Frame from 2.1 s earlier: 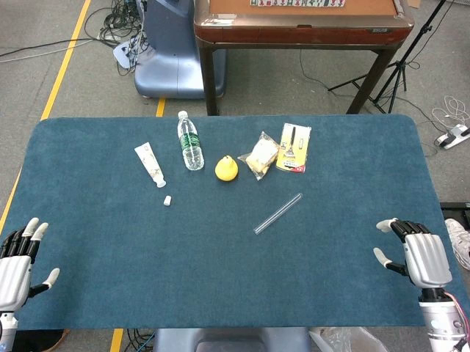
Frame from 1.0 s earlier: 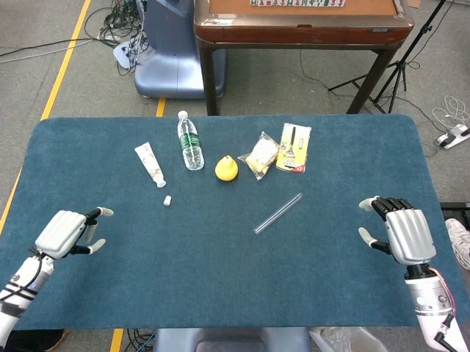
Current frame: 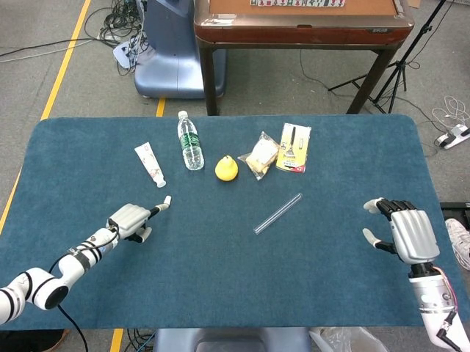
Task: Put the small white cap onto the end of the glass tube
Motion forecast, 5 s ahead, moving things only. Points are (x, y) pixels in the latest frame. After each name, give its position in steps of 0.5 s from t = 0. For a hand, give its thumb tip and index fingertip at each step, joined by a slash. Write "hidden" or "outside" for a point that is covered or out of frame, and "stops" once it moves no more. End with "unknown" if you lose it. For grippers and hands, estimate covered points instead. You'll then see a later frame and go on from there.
small white cap: (167, 201) (167, 201) (167, 200) (166, 197) (166, 193) (167, 189) stops
left robot hand: (150, 230)/(167, 205) (154, 230)/(170, 208) (154, 226)/(170, 205) (153, 220)/(168, 201) (153, 213)/(167, 194) (154, 207)/(168, 186) (155, 201)/(169, 181) (160, 203)/(173, 177) (158, 201)/(169, 175) (146, 200)/(156, 177) (136, 194)/(142, 173)
right robot hand: (365, 230)/(365, 207) (369, 232)/(369, 209) (372, 234)/(373, 211) (375, 235)/(376, 211) (376, 235)/(378, 212) (377, 236)/(379, 213) (377, 237)/(379, 214) stops

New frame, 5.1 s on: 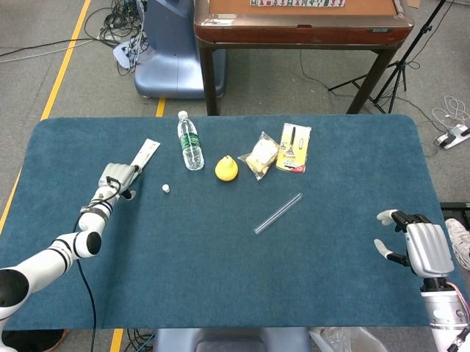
small white cap: (166, 188) (166, 188) (166, 188) (166, 188) (166, 188) (166, 188) (166, 187) (160, 188) (146, 193) (131, 197) (131, 199)
left robot hand: (134, 193)/(140, 172) (155, 197)/(159, 180) (159, 193)/(163, 178) (164, 195)/(166, 183) (164, 194)/(167, 183) (166, 192)/(166, 183) (166, 191)/(167, 183) (161, 192)/(161, 184) (147, 196)/(147, 188) (133, 200)/(132, 192) (132, 202)/(131, 194)
right robot hand: (377, 241)/(378, 217) (379, 243)/(380, 220) (381, 245)/(383, 221) (383, 245)/(384, 221) (383, 245)/(386, 221) (384, 245)/(386, 221) (383, 245)/(384, 221) (362, 241)/(359, 218) (320, 235)/(312, 214) (294, 229)/(284, 214) (283, 227)/(274, 215)

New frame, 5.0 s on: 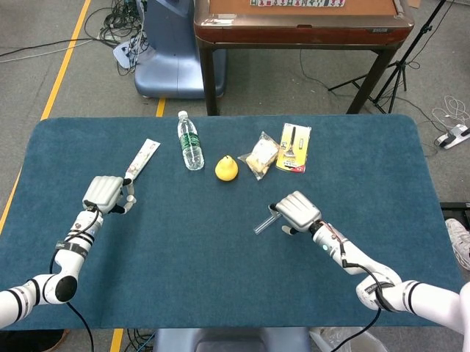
small white cap: (131, 199) (130, 200) (128, 201) (127, 201) (128, 199) (135, 187) (148, 174) (159, 174) (172, 177) (176, 175) (179, 177)
clear glass tube: (278, 213) (278, 213) (278, 213) (279, 214) (276, 211) (265, 201) (248, 191) (235, 186) (224, 186) (213, 186) (208, 187)
left robot hand: (132, 202)/(131, 194) (131, 204)/(131, 195) (130, 205)/(129, 196) (129, 205)/(128, 196) (129, 203)/(128, 193) (135, 191)/(134, 181) (147, 178)/(147, 168) (157, 179)/(158, 168) (169, 182)/(171, 171) (174, 180)/(176, 169) (176, 183)/(178, 171)
right robot hand: (283, 227)/(274, 215) (278, 226)/(270, 216) (276, 225)/(269, 216) (276, 223)/(271, 215) (272, 219)/(269, 213) (257, 210)/(254, 202) (237, 200)/(235, 191) (222, 192)/(221, 183) (211, 190)/(210, 181) (200, 188)/(201, 179) (196, 189)/(196, 179)

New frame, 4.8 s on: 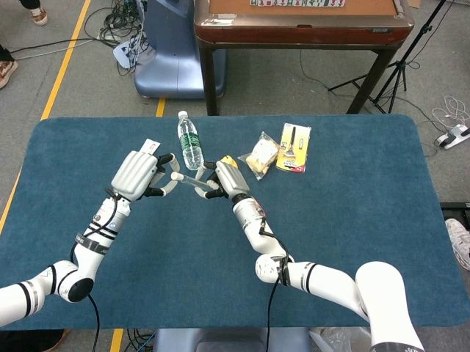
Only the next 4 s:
small white cap: (178, 177) (180, 178) (183, 181) (183, 182) (189, 185) (216, 208) (214, 216) (206, 229) (206, 229)
clear glass tube: (208, 186) (208, 187) (209, 188) (209, 188) (220, 188) (244, 201) (243, 210) (234, 215) (234, 215)
left robot hand: (175, 182)/(177, 171) (178, 183)/(180, 172) (181, 186)/(183, 175) (181, 187)/(184, 176) (166, 183)/(173, 142) (146, 187)/(152, 147) (140, 195)/(145, 155) (137, 197)/(142, 158) (116, 201)/(118, 162)
right robot hand: (196, 188)/(197, 179) (195, 189)/(196, 179) (194, 189)/(195, 180) (194, 190)/(194, 180) (207, 191)/(206, 182) (237, 207)/(235, 199) (236, 216)/(234, 208) (228, 224)/(224, 213) (248, 212)/(239, 183)

